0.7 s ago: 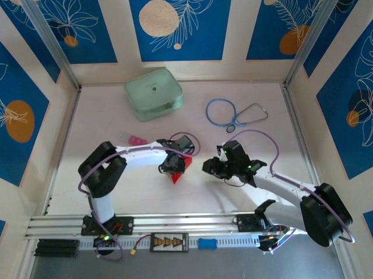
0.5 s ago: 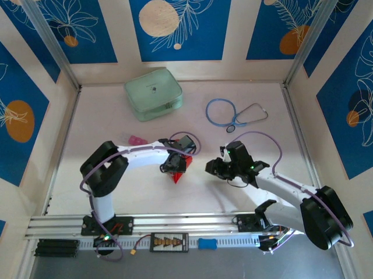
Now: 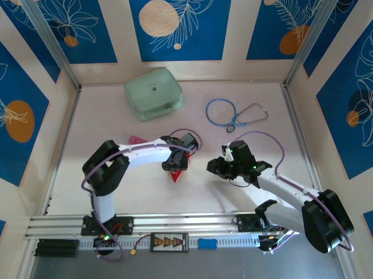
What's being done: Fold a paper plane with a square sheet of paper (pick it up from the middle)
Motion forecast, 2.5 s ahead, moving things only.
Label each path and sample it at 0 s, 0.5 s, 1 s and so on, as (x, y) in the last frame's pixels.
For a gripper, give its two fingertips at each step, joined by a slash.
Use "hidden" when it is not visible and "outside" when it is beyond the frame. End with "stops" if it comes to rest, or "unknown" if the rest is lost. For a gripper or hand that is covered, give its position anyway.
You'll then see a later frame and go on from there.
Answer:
robot's left gripper: (171, 167)/(181, 167) (171, 158)/(182, 157) (128, 144)/(150, 142) (105, 135)/(126, 131) (106, 135)/(126, 134) (106, 137)/(126, 137)
robot's right gripper: (208, 168)/(212, 170) (214, 165)/(219, 168) (230, 142)/(244, 144) (243, 137)/(257, 137) (235, 132)/(253, 131) (235, 132)/(254, 131)

